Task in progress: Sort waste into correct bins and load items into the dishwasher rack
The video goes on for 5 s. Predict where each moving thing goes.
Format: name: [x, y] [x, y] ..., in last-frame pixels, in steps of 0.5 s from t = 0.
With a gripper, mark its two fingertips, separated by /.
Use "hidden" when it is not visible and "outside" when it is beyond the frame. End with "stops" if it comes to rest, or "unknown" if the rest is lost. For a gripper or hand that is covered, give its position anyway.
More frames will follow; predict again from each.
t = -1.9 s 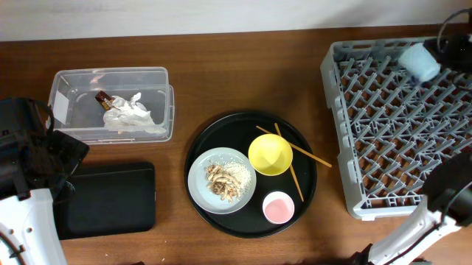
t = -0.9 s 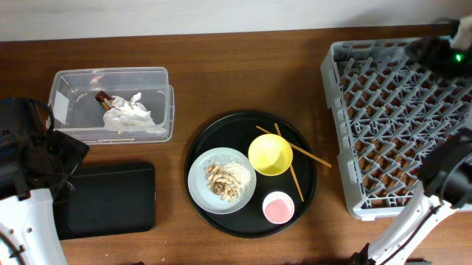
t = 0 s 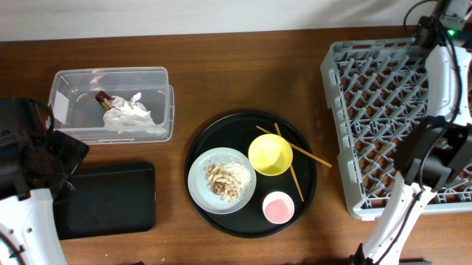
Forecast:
robot's right gripper: [431, 34]/[464, 45] [435, 57]/[469, 68] [420, 32]/[449, 49] [441, 35]/[466, 56] [440, 64]/[461, 79] [462, 57]/outside [408, 12]/[434, 18] [416, 44]/[438, 46] [427, 61]/[434, 62] [426, 46]/[426, 46] [418, 41]/[418, 41]

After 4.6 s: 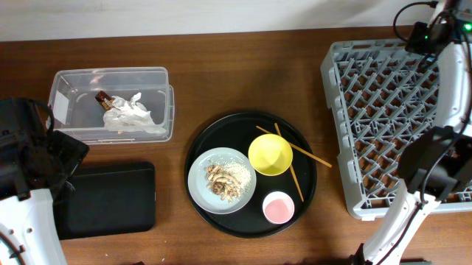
light blue cup: hidden [423, 62] [425, 64] [428, 69] [429, 78] [429, 88] [429, 89] stops
robot's right gripper: [419, 42]/[419, 42] [421, 48]/[421, 48] [430, 58]/[430, 58] [433, 67]/[433, 68] [445, 87]/[445, 95] outside [420, 58]/[420, 58] [431, 68]/[431, 68] [437, 83]/[438, 83] [462, 72]/[463, 73] [359, 92]/[381, 95]

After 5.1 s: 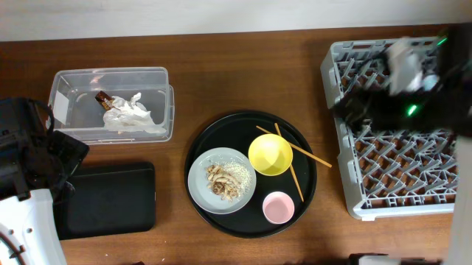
pink cup: [278, 208] [278, 208] [278, 208] [278, 208] [280, 201] [291, 170] [409, 99] [449, 82] [441, 92] [441, 107] [442, 119]
robot's right gripper: [330, 116]/[368, 114] [268, 199]/[296, 190] [254, 211]/[280, 204] [254, 209]/[269, 205] [263, 211]/[266, 211] [268, 193]/[268, 193] [414, 80]/[414, 80] [457, 79]/[457, 79] [453, 89]/[453, 89] [455, 101]/[454, 102] [461, 114]/[456, 122]

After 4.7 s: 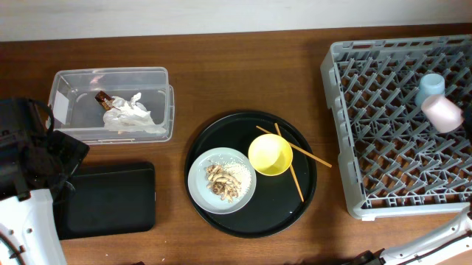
pink cup: [442, 113] [442, 123] [442, 127] [442, 127] [442, 127] [442, 127] [442, 127] [442, 127] [442, 127] [442, 127] hidden
robot's right gripper: [463, 113]/[462, 115] outside/[470, 114] outside [438, 56]/[438, 56] [438, 71]/[438, 71] [446, 79]/[446, 79] [439, 81]/[439, 82] [469, 83]/[469, 83] [436, 112]/[467, 136] [379, 121]/[412, 140] [272, 149]/[303, 147]

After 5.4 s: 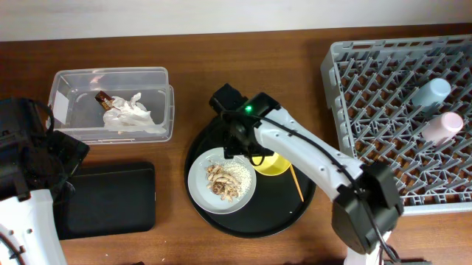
yellow bowl: [270, 155] [270, 155] [270, 155] [270, 154] [267, 148] [288, 120] [341, 114] [395, 107] [400, 111] [402, 110] [406, 110]
wooden chopstick: [289, 162] [289, 162] [289, 162] [289, 161] [282, 154] [279, 152] stops
robot's right gripper: [234, 151]/[260, 149] [235, 144]/[253, 144] [244, 144]/[259, 145] [249, 149]/[257, 149] [246, 141]/[246, 141] [276, 101]/[276, 101] [413, 91]/[413, 92] [411, 99]/[411, 99] [407, 105]/[407, 106] [409, 101]/[409, 101] [410, 105]/[410, 105]

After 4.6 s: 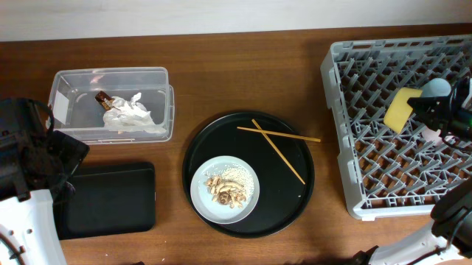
yellow bowl: [402, 110] [406, 110] [408, 118] [410, 126] [412, 132] [413, 134] stops
robot's right gripper: [409, 101]/[409, 101] [413, 107]/[412, 108] [420, 120]/[421, 132] [448, 117]/[448, 117] [416, 111]/[416, 111] [423, 137]/[423, 137] [437, 134]/[437, 134] [328, 121]/[360, 129] [281, 128]/[309, 113] [280, 132]/[293, 120] [274, 138]/[283, 127]

